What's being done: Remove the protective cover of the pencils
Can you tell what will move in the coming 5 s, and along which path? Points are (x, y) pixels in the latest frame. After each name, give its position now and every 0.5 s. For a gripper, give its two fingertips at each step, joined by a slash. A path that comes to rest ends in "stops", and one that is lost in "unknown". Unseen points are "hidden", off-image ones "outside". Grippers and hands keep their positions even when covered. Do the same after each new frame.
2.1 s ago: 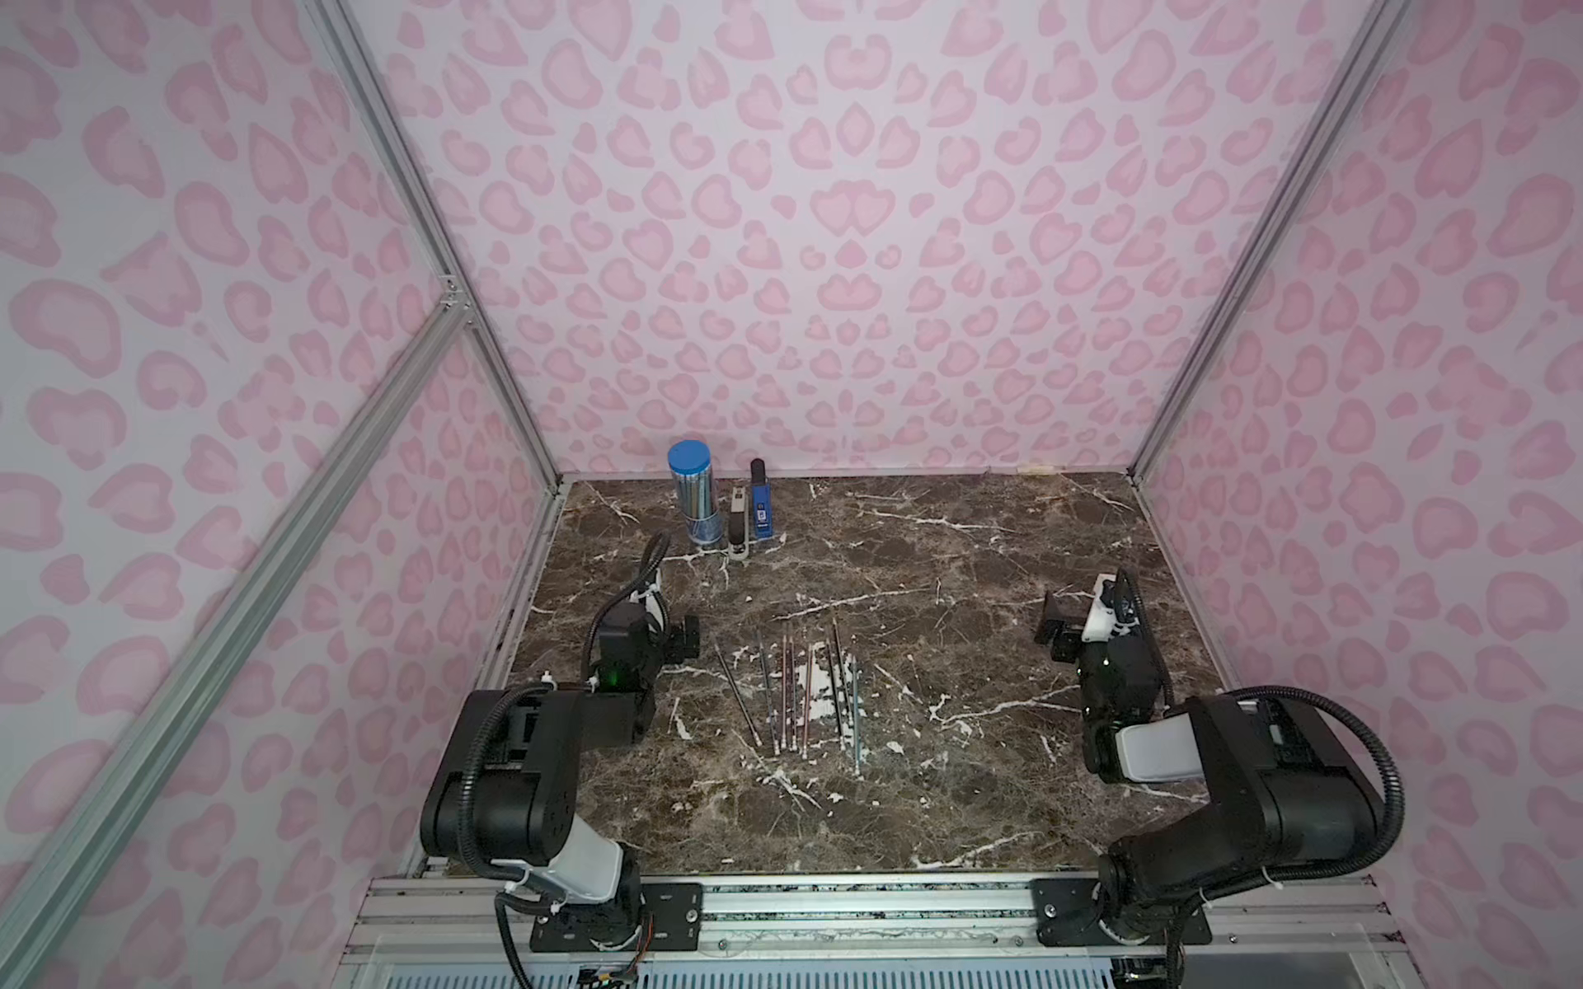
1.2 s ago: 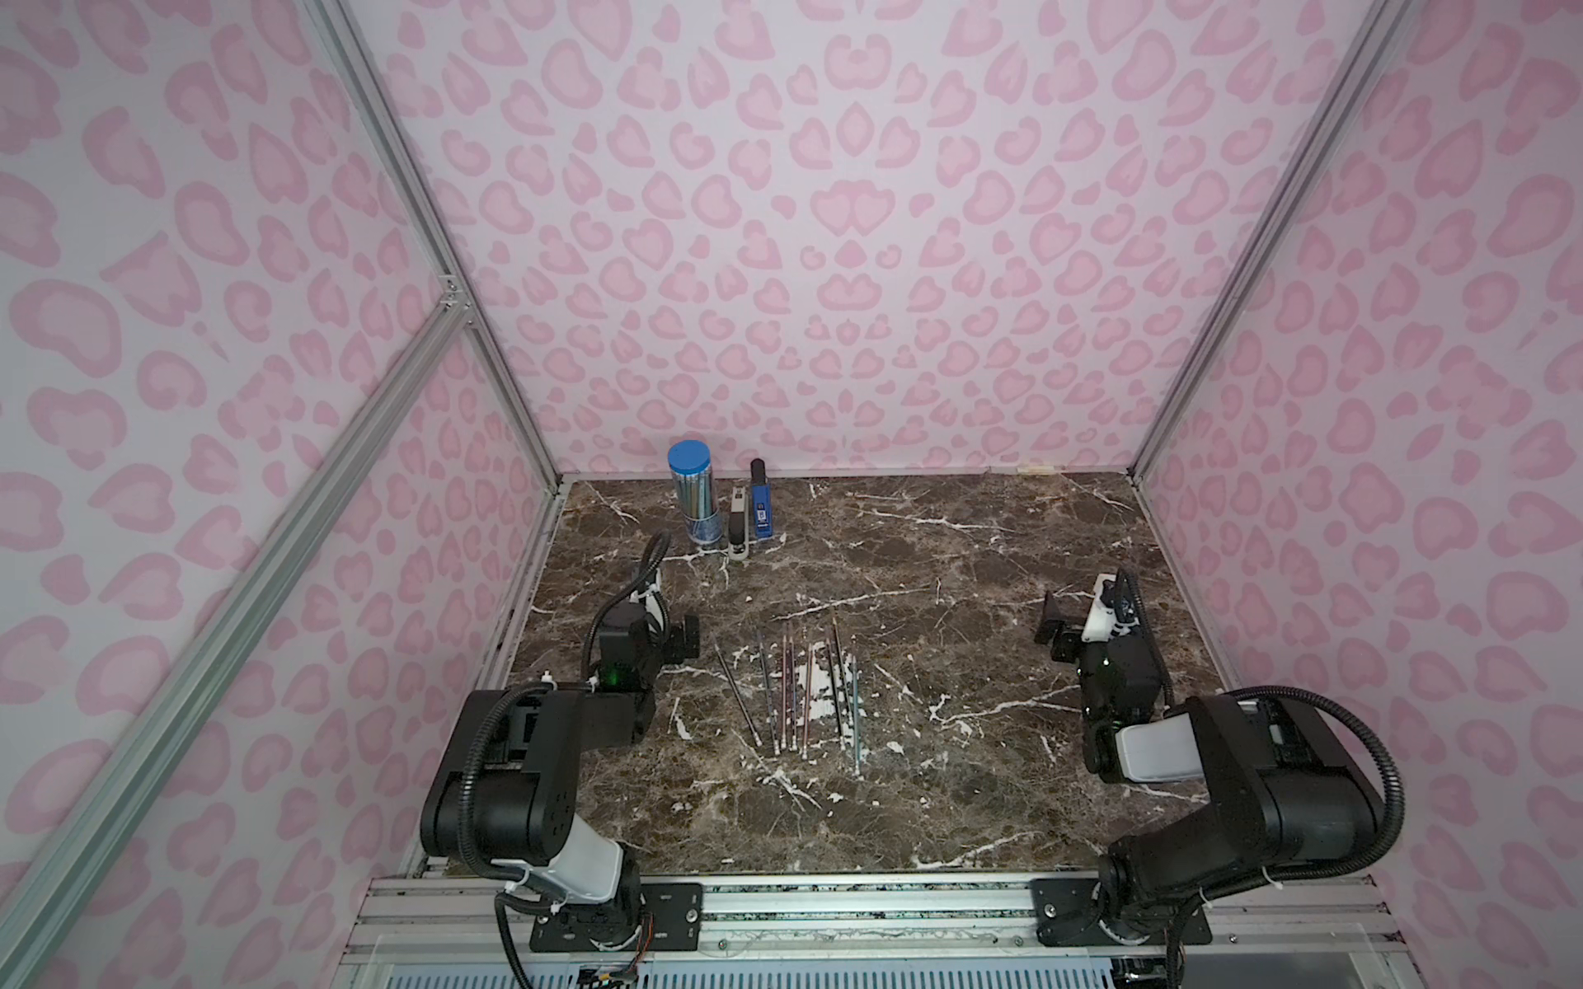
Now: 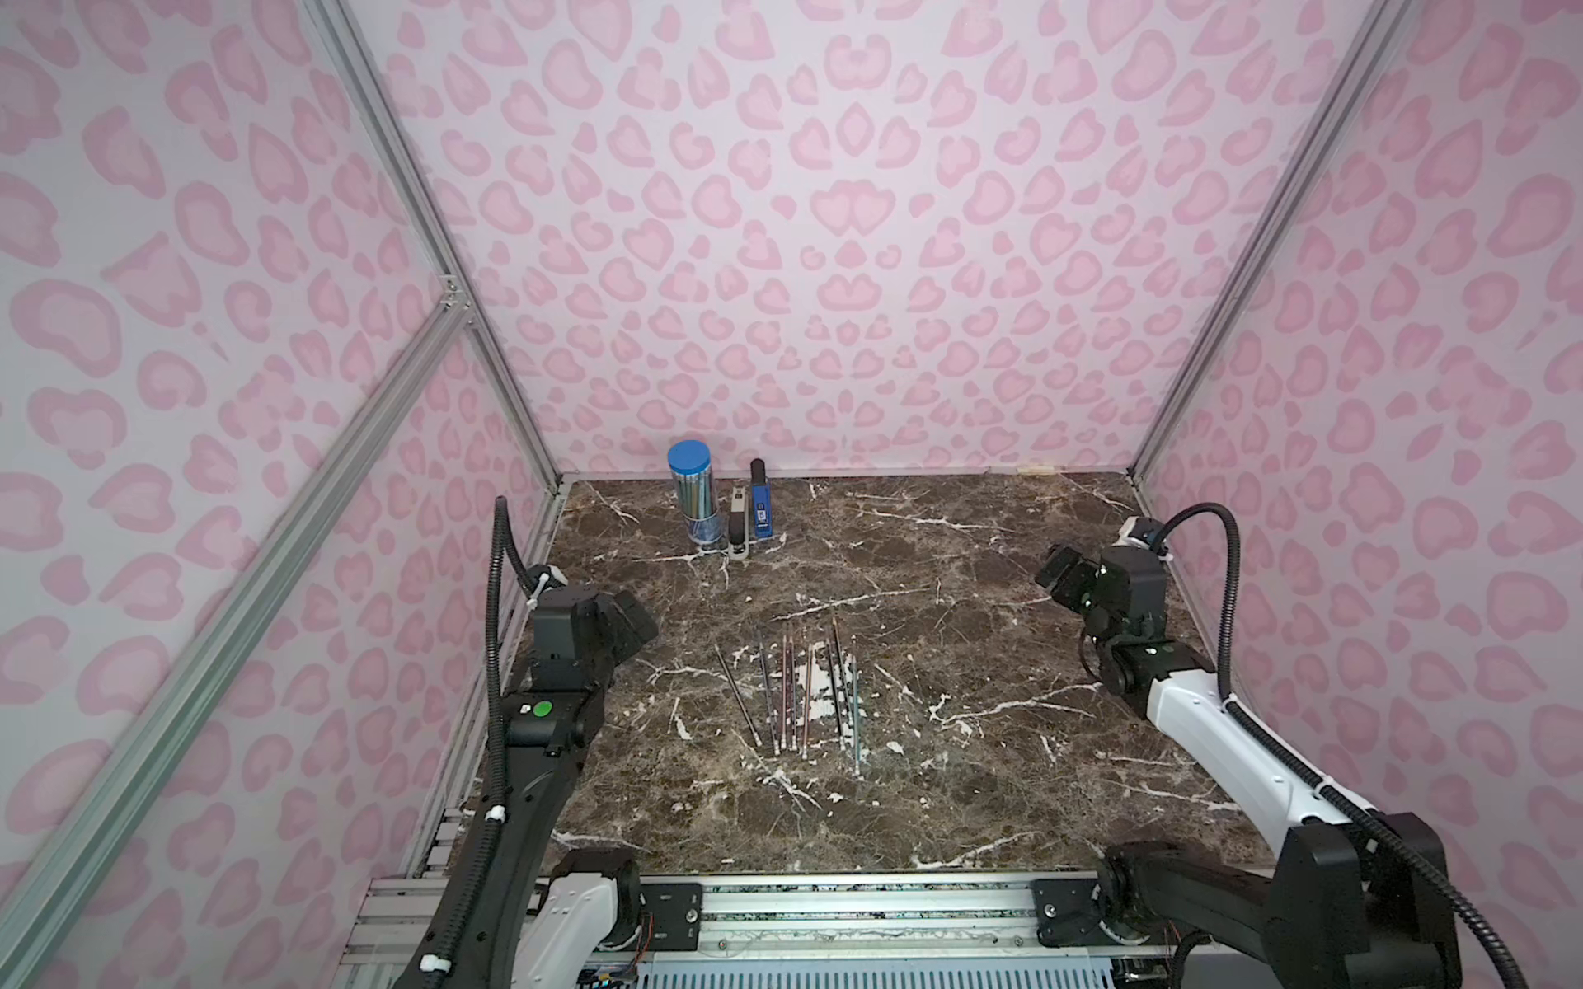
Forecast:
dark pencil: (740, 702) (740, 702) (740, 702) (740, 702) (740, 702) (740, 702) (740, 702) (735, 696) (730, 695) (711, 702) (667, 720)
robot's left gripper: (575, 640)/(633, 602) (571, 703)/(625, 654) (569, 739)/(622, 685) (556, 762)/(607, 702) (553, 761)/(603, 700) (553, 761)/(603, 700) (555, 761)/(605, 700) (566, 753)/(615, 694) (572, 746)/(621, 689) (572, 746)/(621, 689) (566, 763)/(617, 704)
robot's right gripper: (1050, 548)/(1106, 579) (850, 567)/(902, 567) (709, 655)/(743, 644) (700, 684)/(725, 675) (716, 680)/(739, 671) (720, 683)/(742, 674) (717, 682)/(729, 677) (721, 669)/(728, 666) (733, 674)/(757, 665) (720, 674)/(743, 665) (658, 730)/(700, 703)

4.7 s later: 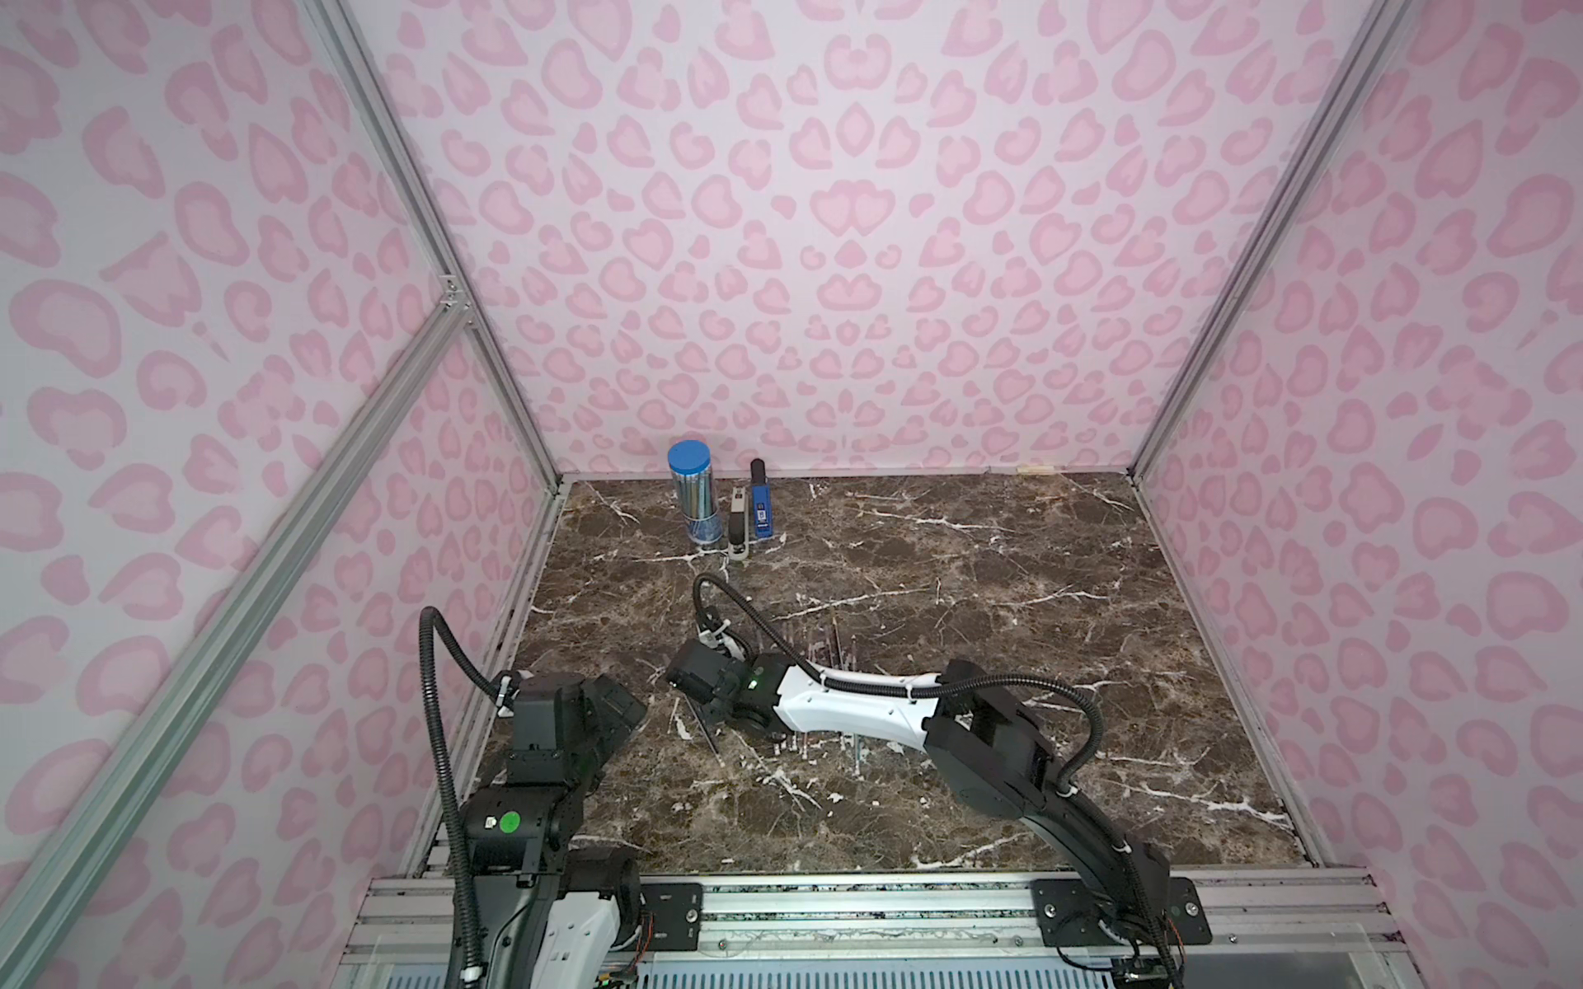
dark pencil: (695, 707) (648, 729) (678, 722) (672, 723) (666, 725) (663, 727) (664, 724) (673, 714) (685, 710) (698, 705) (696, 702)
robot's left gripper: (573, 746)/(622, 689) (554, 769)/(605, 708) (562, 753)/(610, 693) (568, 753)/(613, 692) (566, 753)/(612, 691) (567, 753)/(612, 691) (567, 752)/(612, 691) (575, 743)/(619, 684) (618, 710)/(658, 659) (654, 685)/(683, 646) (660, 674)/(681, 647)
robot's right gripper: (710, 684)/(736, 673) (636, 734)/(669, 713) (684, 723)/(718, 703) (677, 734)/(709, 714) (682, 727)/(701, 716) (676, 733)/(690, 725) (689, 720)/(692, 719) (702, 712)/(704, 710) (717, 709)/(719, 708) (708, 708)/(711, 707) (709, 721)/(712, 720)

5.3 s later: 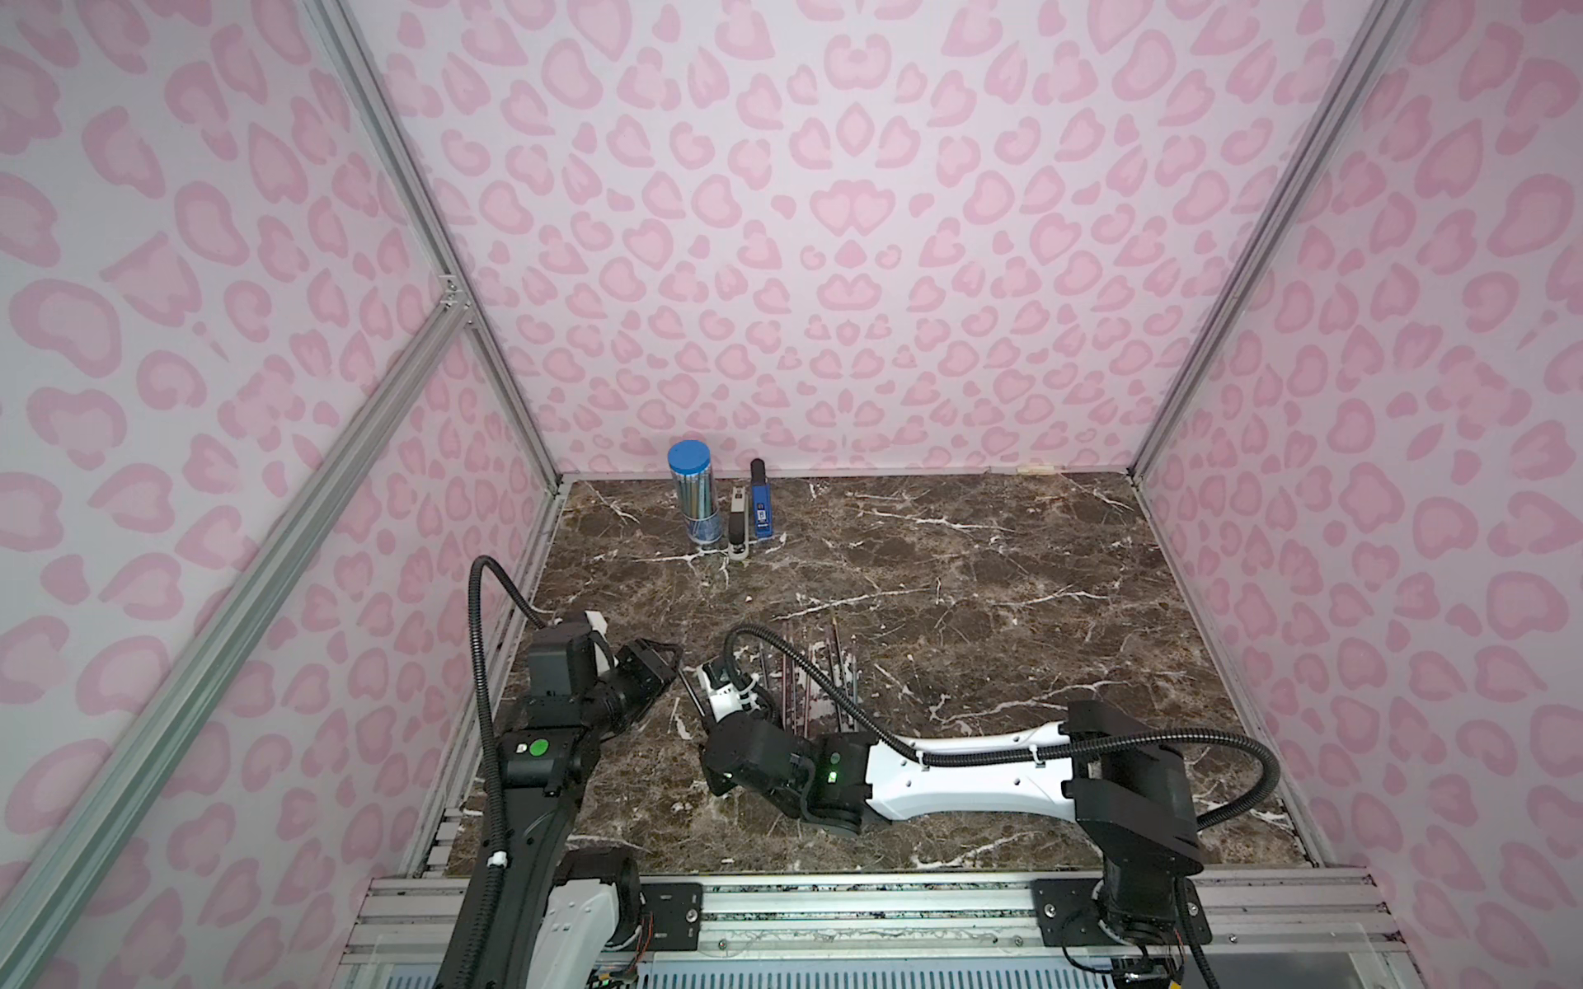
dark pencil: (693, 700) (689, 700) (686, 701) (682, 707) (681, 719) (680, 732) (684, 746) (693, 744) (702, 738) (712, 731) (723, 727)
robot's left gripper: (663, 669)/(679, 649) (668, 664)/(675, 655) (666, 654)/(669, 651) (661, 652)/(664, 649) (656, 663)/(660, 659) (647, 665)/(650, 661) (641, 663)/(645, 658) (637, 659)/(641, 655) (639, 661)/(642, 657) (651, 653)/(654, 649) (673, 649)/(677, 645)
robot's right gripper: (703, 722)/(706, 721) (699, 723)/(702, 722) (694, 723)/(697, 722) (670, 725)/(693, 712) (686, 720)/(709, 707) (685, 754)/(708, 739) (675, 770)/(695, 755) (691, 759)/(704, 750) (702, 742)/(712, 736) (715, 730)/(719, 728) (721, 725)/(725, 724)

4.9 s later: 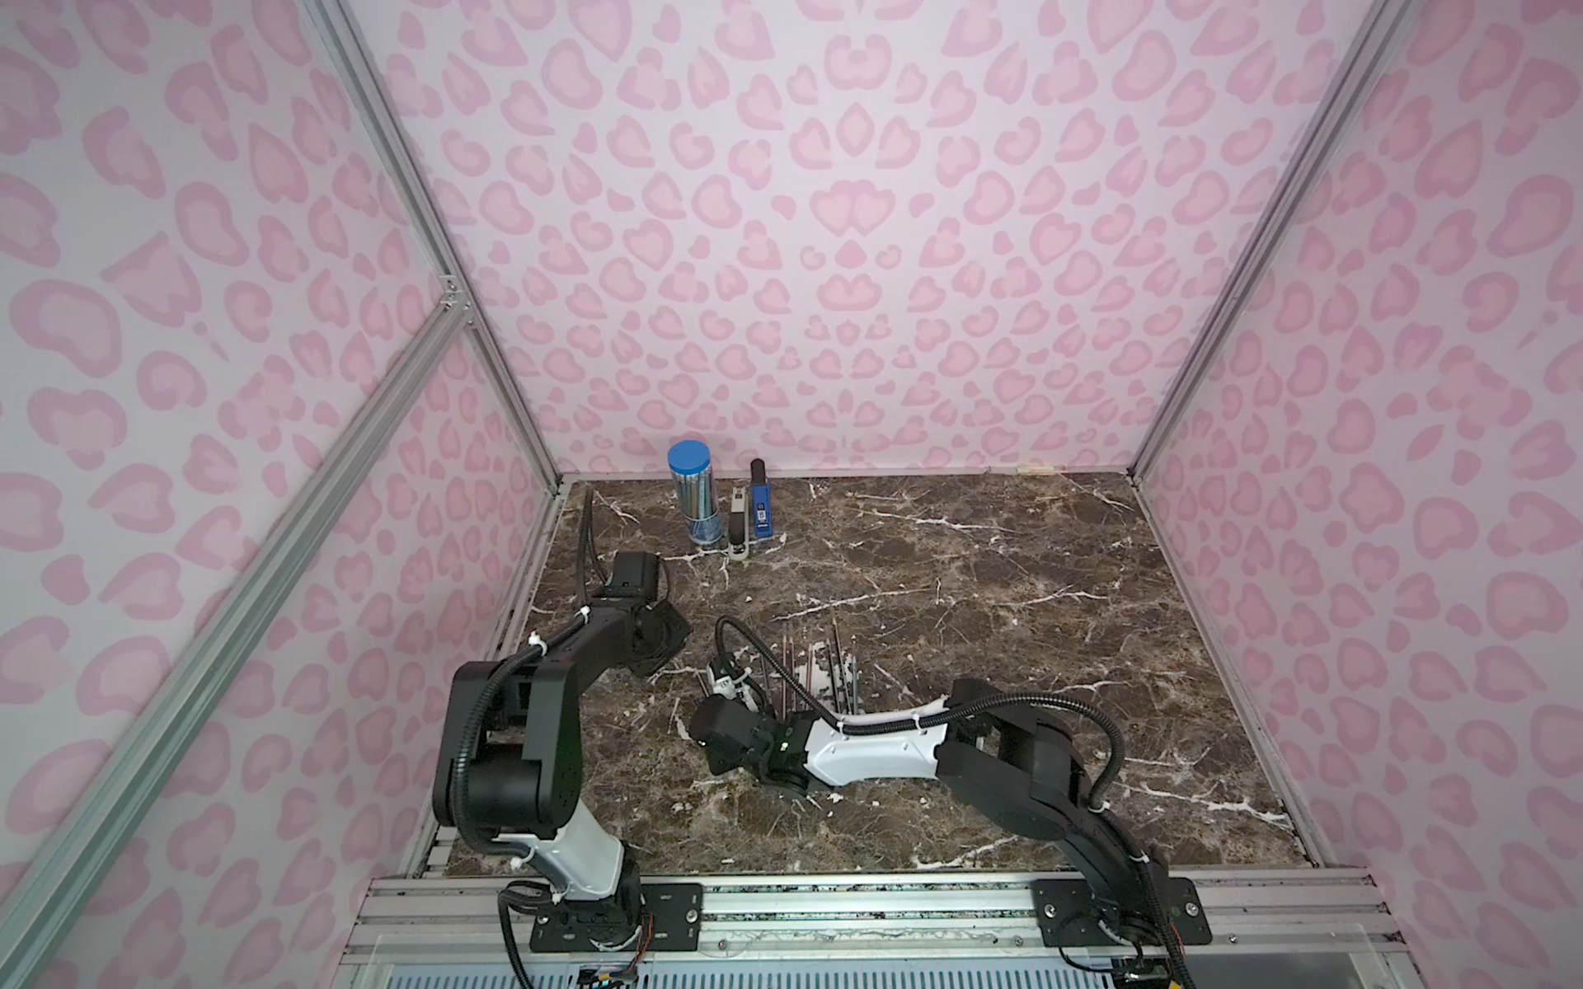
robot's left gripper: (672, 648)/(675, 644) (678, 634)/(682, 631) (676, 634)/(684, 627) (676, 634)/(683, 628) (658, 632)/(683, 611) (630, 656)/(660, 631) (630, 653)/(659, 629) (636, 648)/(671, 616) (647, 646)/(683, 615) (670, 635)/(704, 610) (749, 648)/(781, 634)
robot's right gripper: (720, 725)/(725, 724) (718, 730)/(726, 726) (721, 731)/(732, 726) (719, 699)/(733, 693) (757, 691)/(770, 687) (757, 691)/(772, 688) (750, 685)/(761, 683) (747, 704)/(759, 700) (750, 701)/(752, 701) (759, 700)/(761, 700) (811, 716)/(813, 715)

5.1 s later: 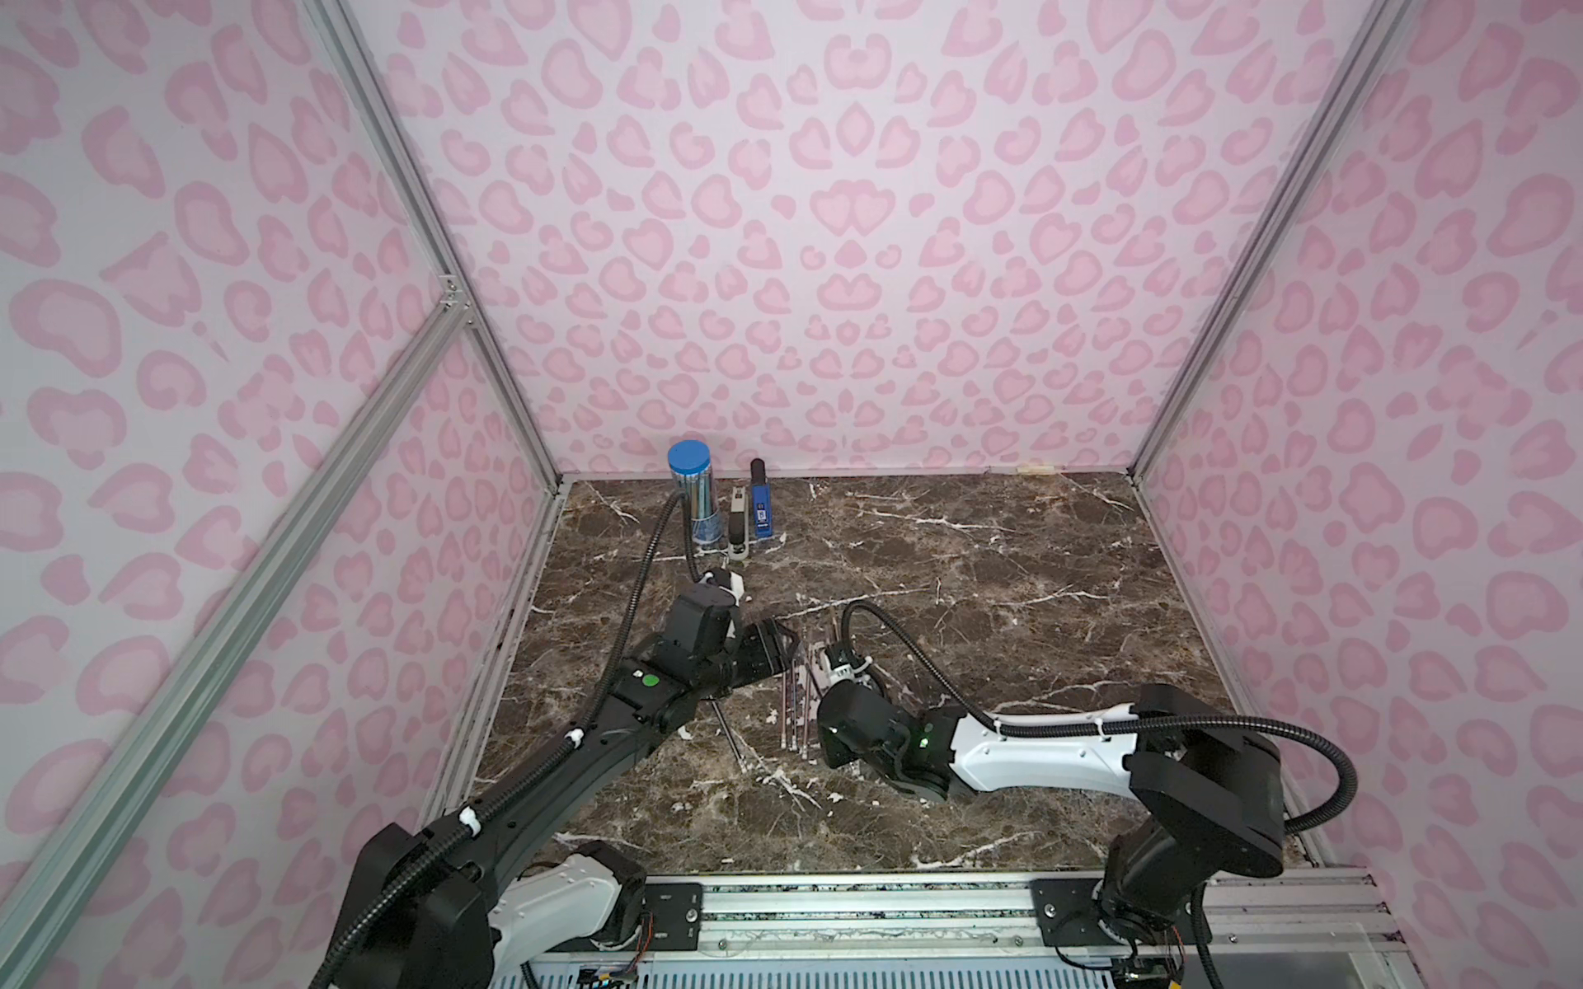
blue pencil: (814, 687) (812, 683) (806, 685) (802, 685) (801, 686) (796, 693) (783, 705) (773, 718) (749, 734) stops
robot's left gripper: (765, 650)/(797, 638) (788, 644)/(814, 636) (786, 642)/(808, 633) (792, 636)/(802, 631) (791, 634)/(796, 632) (786, 635)/(790, 633) (764, 626)/(768, 624) (732, 617)/(736, 614) (710, 606)/(714, 603) (699, 616)/(703, 613) (693, 625)/(698, 623)
robot's right gripper: (826, 715)/(828, 714) (818, 712)/(820, 711) (809, 702)/(811, 701) (803, 699)/(805, 699) (802, 701)/(804, 701) (799, 704)/(801, 703) (787, 724)/(789, 724) (777, 729)/(779, 728) (752, 742)/(753, 742) (747, 743)/(749, 743) (740, 739)/(742, 738)

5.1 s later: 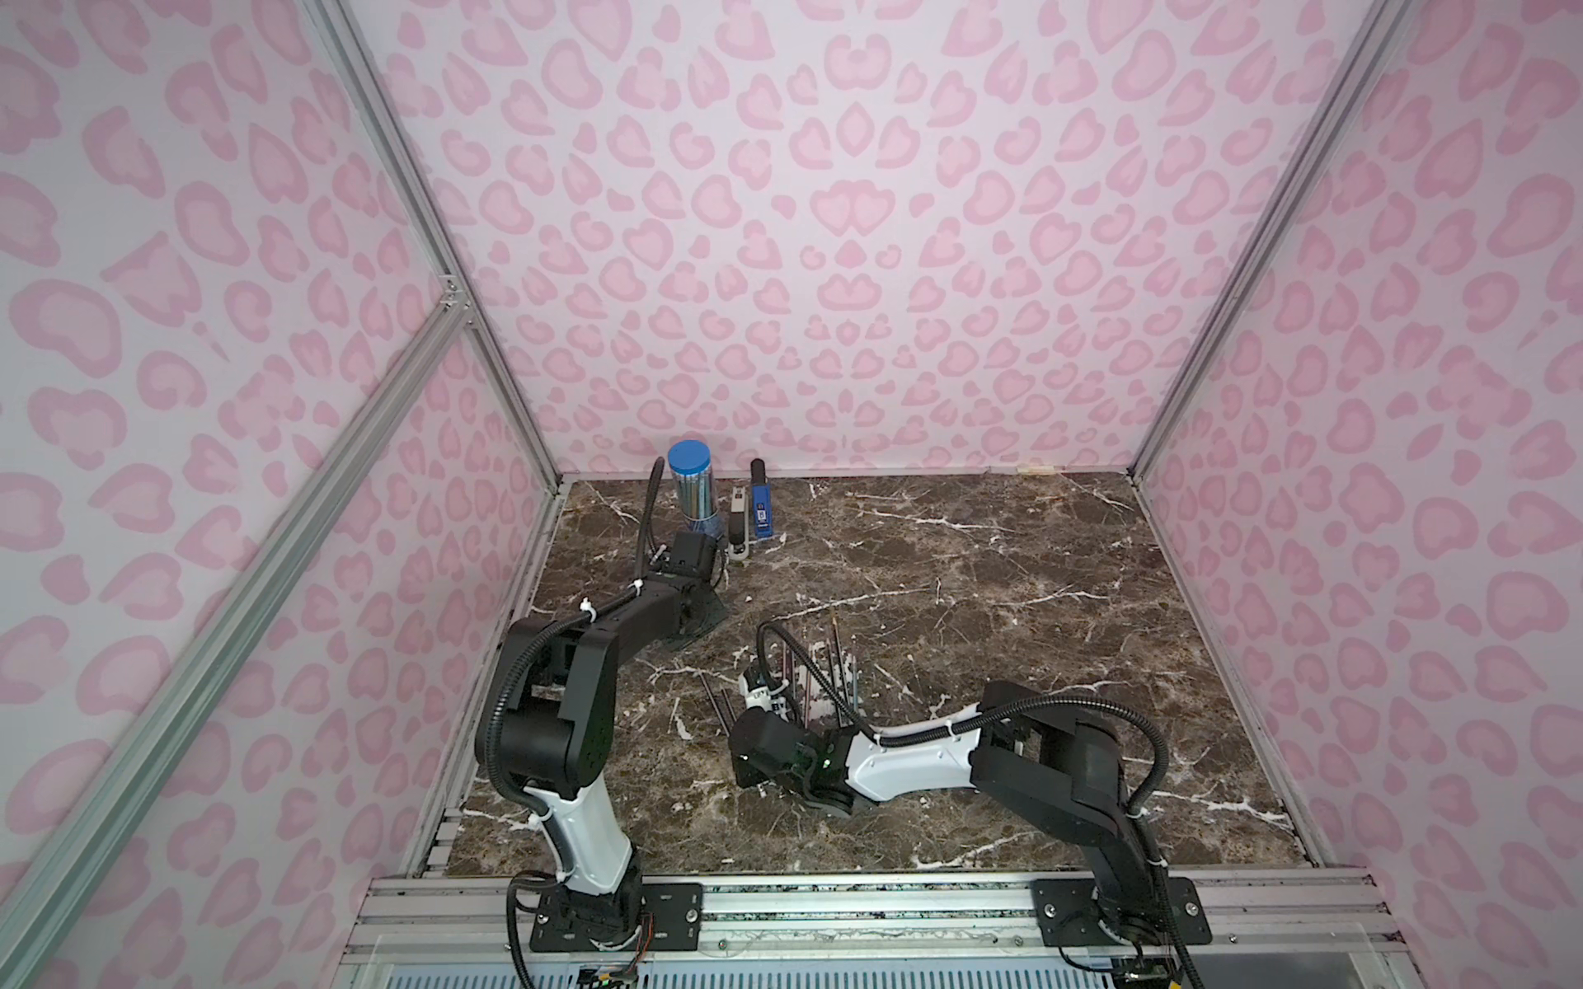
robot's left gripper: (693, 625)/(697, 623) (693, 629)/(697, 627) (692, 627)/(699, 623) (689, 626)/(702, 618) (681, 613)/(695, 603) (674, 629)/(689, 618) (679, 640)/(700, 623) (659, 655)/(700, 617) (648, 661)/(690, 624) (666, 646)/(708, 616) (671, 645)/(710, 618)
robot's right gripper: (737, 739)/(744, 737) (740, 742)/(752, 738) (743, 743)/(756, 739) (751, 711)/(766, 707) (771, 697)/(785, 694) (771, 701)/(785, 699) stops

